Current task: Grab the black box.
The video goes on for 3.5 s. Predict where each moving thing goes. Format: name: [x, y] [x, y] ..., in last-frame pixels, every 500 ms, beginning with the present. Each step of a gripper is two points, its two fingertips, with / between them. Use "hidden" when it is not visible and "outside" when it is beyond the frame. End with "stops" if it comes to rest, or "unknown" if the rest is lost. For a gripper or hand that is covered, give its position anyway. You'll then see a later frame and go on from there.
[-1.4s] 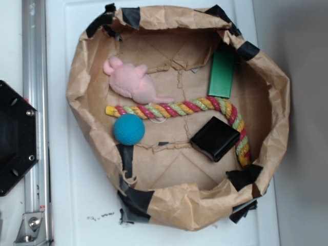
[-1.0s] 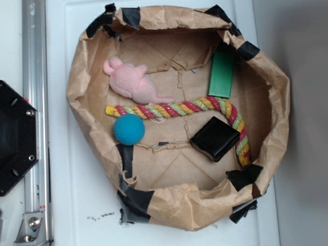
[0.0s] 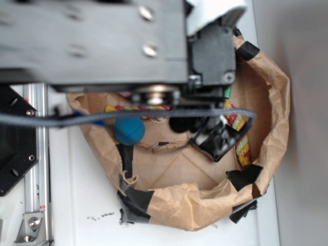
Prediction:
black box: [215, 139] [215, 139] [216, 140] [218, 145] hidden [199, 125] [181, 116] hidden
black robot gripper: [205, 137]/[177, 92] [216, 150]/[187, 107] [225, 159]/[199, 118] [225, 167]/[205, 124] [208, 167]/[208, 126] [203, 154]/[205, 106] [186, 146]/[190, 91] [161, 127]/[169, 71]

